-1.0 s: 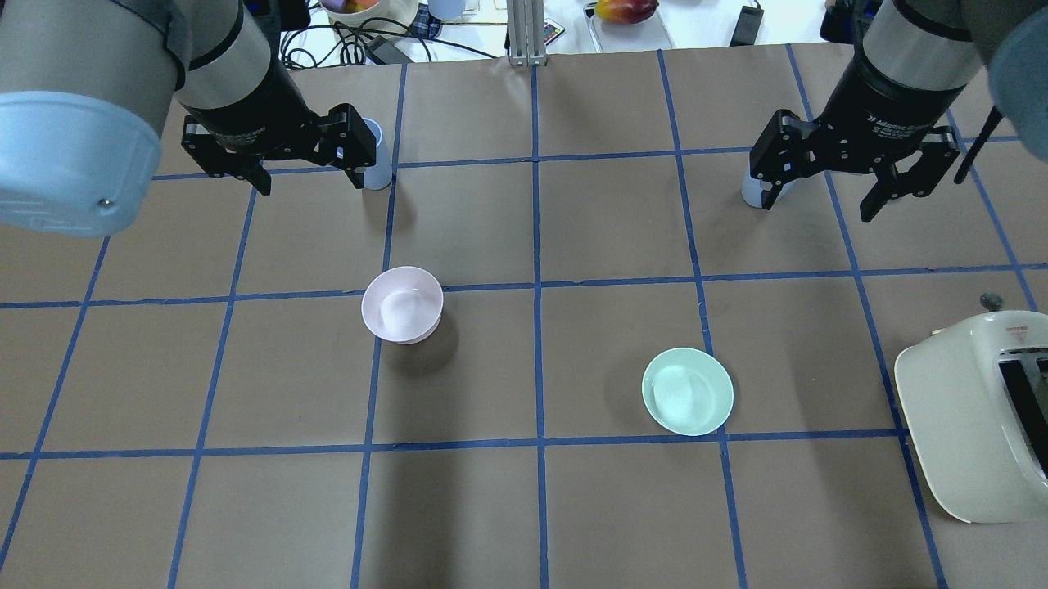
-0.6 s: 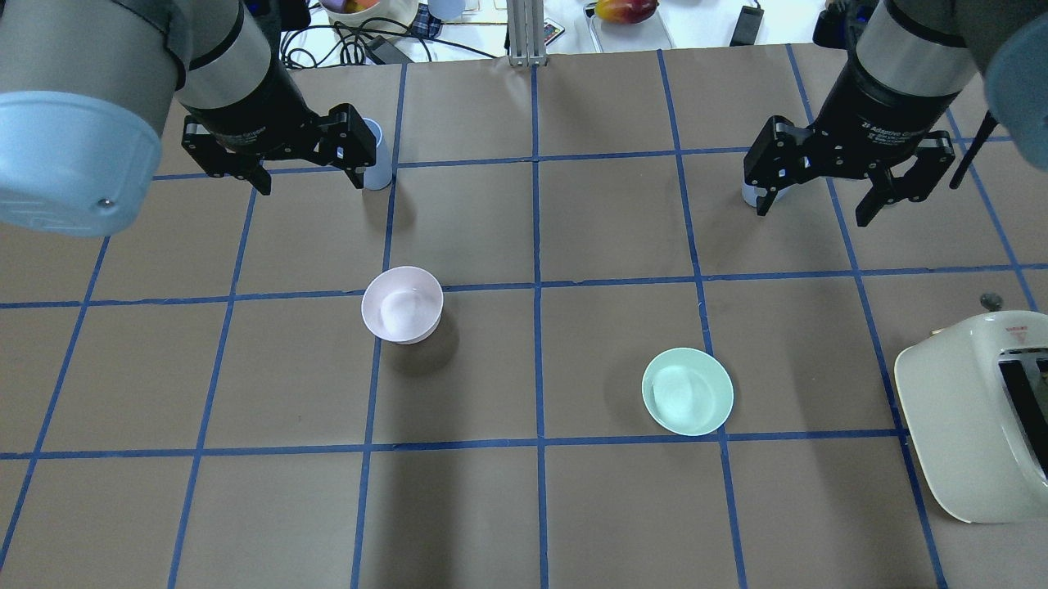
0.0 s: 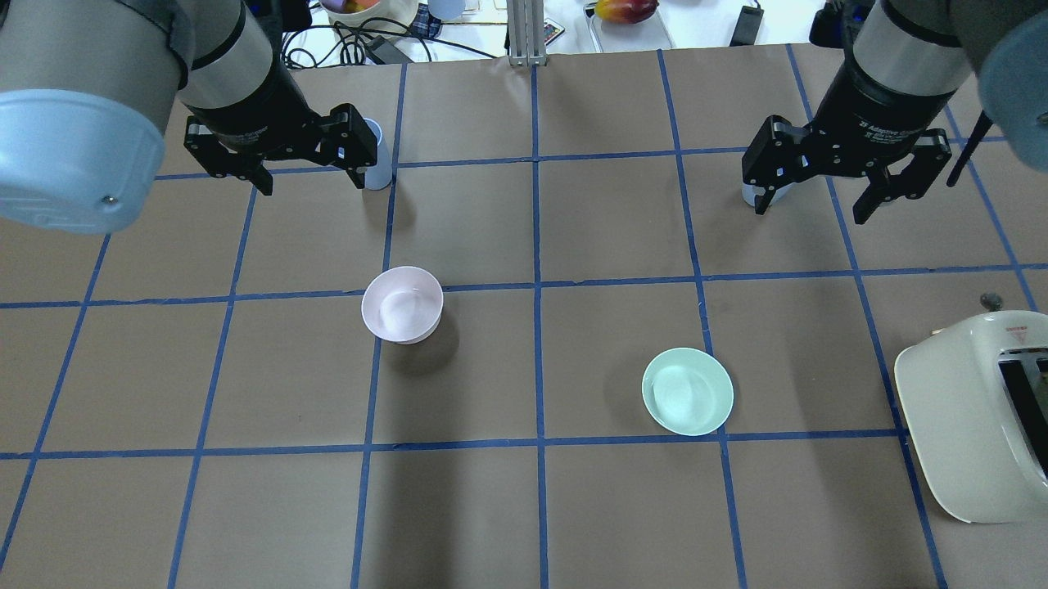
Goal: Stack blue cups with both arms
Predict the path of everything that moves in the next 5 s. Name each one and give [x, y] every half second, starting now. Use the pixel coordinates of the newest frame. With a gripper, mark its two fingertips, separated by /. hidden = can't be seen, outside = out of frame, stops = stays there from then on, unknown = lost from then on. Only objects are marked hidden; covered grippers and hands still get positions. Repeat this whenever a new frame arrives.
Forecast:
blue cup: [365, 154] [365, 154] [365, 154] [365, 154] [365, 154] [365, 154] [368, 153] [371, 152] [395, 155] [511, 182] [526, 208]
robot's left gripper: [276, 188]/[359, 181] [284, 162]/[365, 157] [307, 105]/[371, 109] [331, 105]/[384, 111] [343, 127]/[390, 131] [341, 123]/[390, 128] [351, 129]/[400, 133] [378, 142]/[390, 143] [406, 135]/[409, 136] [532, 168]/[534, 168] [562, 206]/[565, 206]
robot's right gripper: [761, 208]/[851, 217] [762, 207]/[852, 216] [761, 207]/[851, 216] [775, 156]/[858, 163] [803, 99]/[874, 102] [784, 125]/[845, 127] [773, 157]/[832, 160] [769, 166]/[823, 169] [788, 181]/[794, 181] [795, 171]/[798, 171] [794, 160]/[797, 160]

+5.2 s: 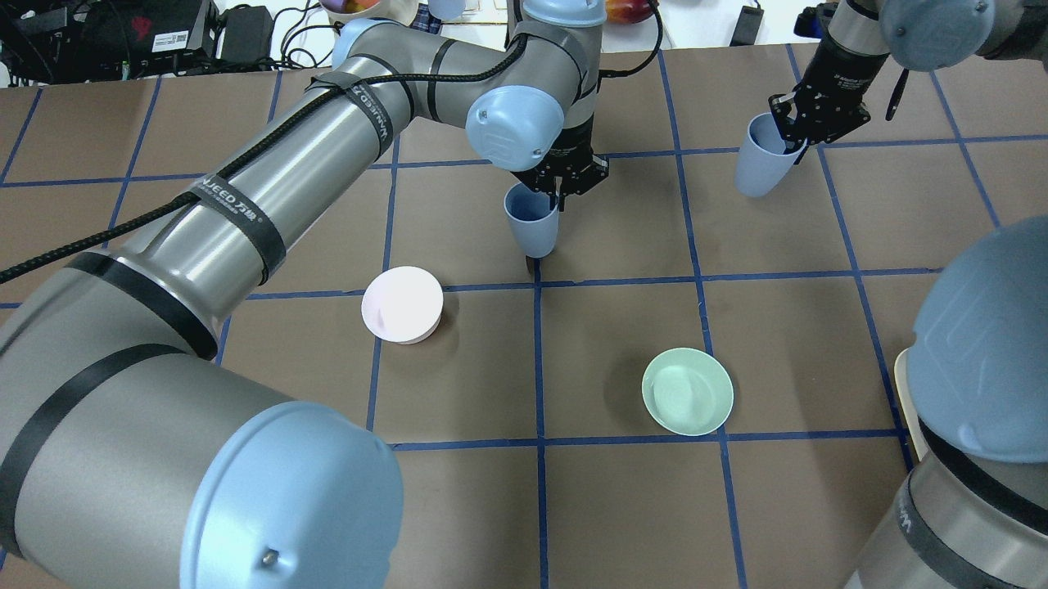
blue cup: [765, 155] [736, 149] [644, 152] [557, 178] [542, 186] [529, 194] [533, 199] stops
robot's left gripper: [555, 204]/[560, 205] [525, 174]/[570, 172] [439, 127]/[517, 116] [354, 183]/[440, 165] [320, 187]/[403, 175] [311, 179]/[391, 176] [278, 188]/[363, 185] stops
robot's right gripper: [788, 159]/[792, 160] [762, 153]/[765, 153] [669, 156]/[672, 157] [582, 184]/[586, 184] [561, 194]/[564, 195] [555, 199]/[558, 200] [558, 200]/[561, 200] [556, 198]/[566, 200] [571, 154]/[630, 167] [679, 139]/[752, 146] [733, 176]/[816, 181]

